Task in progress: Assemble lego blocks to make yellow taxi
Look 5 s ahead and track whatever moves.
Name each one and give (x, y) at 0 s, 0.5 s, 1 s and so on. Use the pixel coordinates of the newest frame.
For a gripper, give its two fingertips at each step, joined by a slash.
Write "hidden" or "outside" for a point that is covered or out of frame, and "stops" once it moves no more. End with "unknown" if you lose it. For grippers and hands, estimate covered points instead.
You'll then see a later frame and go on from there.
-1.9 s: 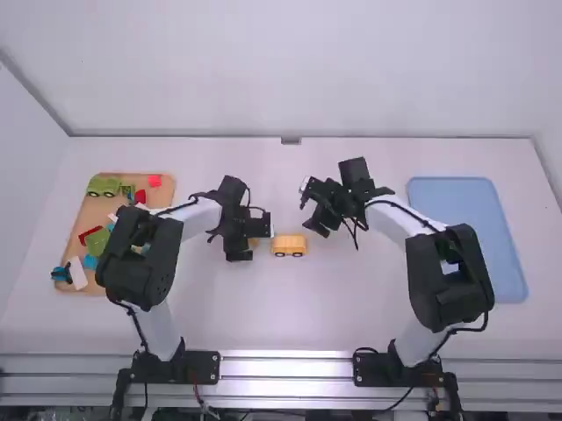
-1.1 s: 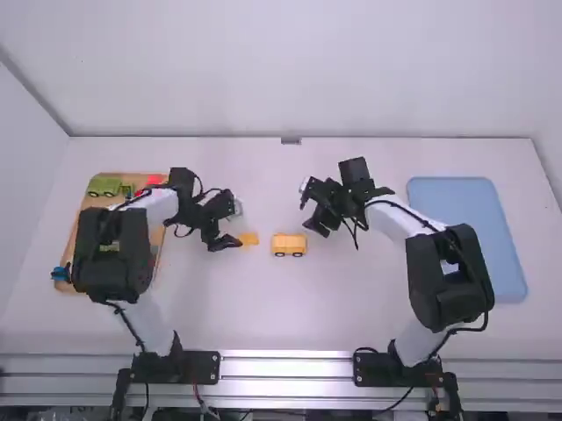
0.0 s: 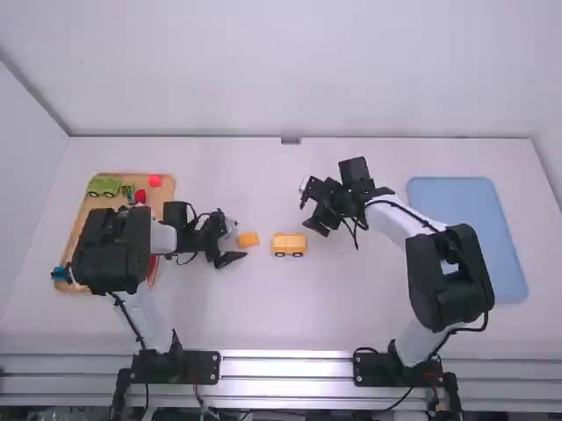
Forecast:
small yellow lego block: (249, 239) (249, 239) (249, 239) (249, 239) (249, 236) (255, 229) (262, 226) (269, 227) (274, 233) (276, 234) (278, 235)
robot's left gripper: (238, 225)/(247, 254) (245, 226)/(251, 252) (241, 230)/(246, 250) (244, 235)/(248, 249) (245, 233)/(247, 242) (249, 224)/(251, 233) (259, 226)/(260, 235) (268, 225)/(269, 235) (271, 230)/(272, 239) stops
robot's right gripper: (304, 223)/(316, 193) (304, 223)/(316, 194) (304, 224)/(316, 194) (304, 224)/(316, 194) (304, 224)/(316, 194) (307, 230)/(319, 201) (306, 236)/(317, 205) (295, 258)/(296, 224) (292, 256)/(293, 225) (290, 260)/(292, 229) (289, 258)/(290, 233)

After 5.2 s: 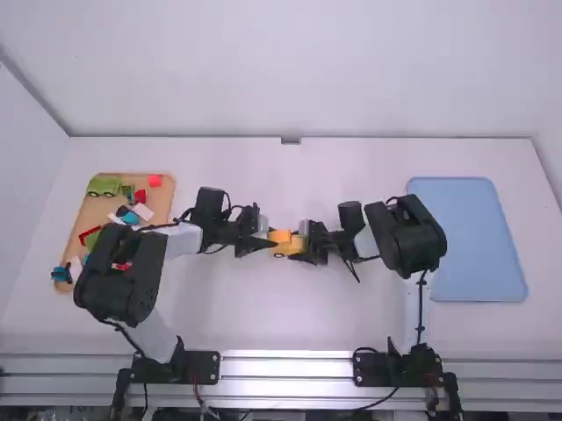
small yellow lego block: (279, 236) (280, 239) (282, 241) (283, 241) (284, 242) (284, 242) (285, 241) (289, 240) stops
robot's left gripper: (277, 234)/(277, 243) (279, 240)/(280, 249) (281, 234)/(282, 243) (283, 241)/(283, 250) (283, 240)/(283, 249) (283, 239)/(283, 248) (284, 239)/(284, 248) (288, 239)/(288, 248) stops

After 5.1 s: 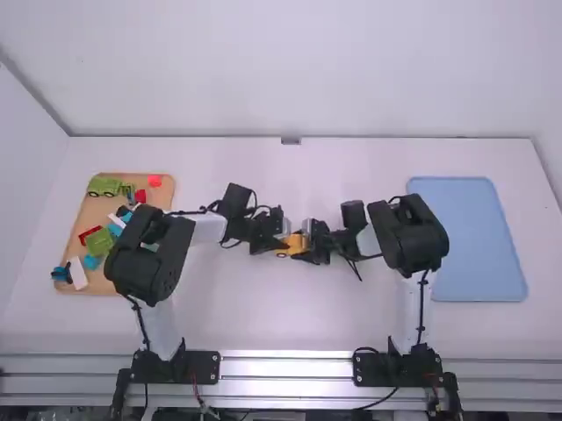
small yellow lego block: (291, 239) (290, 240) (288, 240) (285, 240) (306, 232) (361, 213) (416, 193) (449, 204) (455, 219) (457, 223) hidden
yellow lego car body with wheels: (292, 245) (290, 245) (288, 245) (287, 245) (309, 237) (364, 217) (418, 197) (449, 209) (452, 224) (453, 227) hidden
robot's left gripper: (289, 237)/(289, 246) (289, 236)/(289, 247) (287, 238)/(288, 248) (280, 231)/(281, 246) (230, 192)/(246, 219) (192, 192)/(223, 201) (187, 185)/(219, 194) (187, 187)/(219, 192) (187, 202)/(219, 203) (191, 186)/(224, 190) (182, 161)/(221, 170)
robot's right gripper: (291, 254)/(292, 236) (290, 254)/(291, 236) (289, 255)/(290, 237) (289, 255)/(290, 237) (288, 245)/(291, 228) (314, 219)/(323, 205) (398, 200)/(417, 192) (440, 215)/(459, 216) (437, 222)/(472, 227) (435, 206)/(475, 208) (398, 180)/(442, 171)

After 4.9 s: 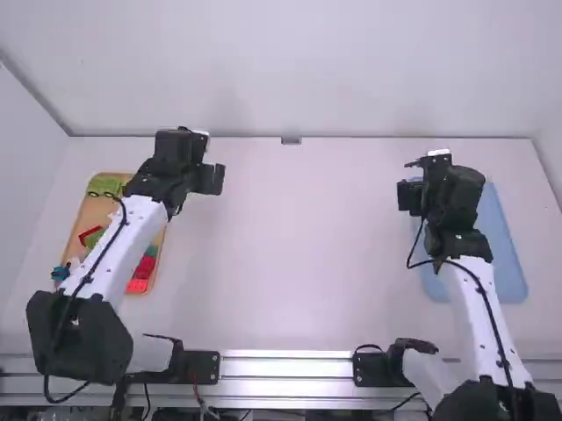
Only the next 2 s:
robot's left gripper: (181, 166)/(219, 173) (166, 152)/(205, 159) (156, 160)/(183, 161) (165, 199)/(177, 199) (177, 228)/(177, 228)
robot's right gripper: (406, 181)/(450, 174) (390, 178)/(429, 168) (395, 205)/(420, 203) (395, 237)/(405, 237) (398, 245)/(399, 245)

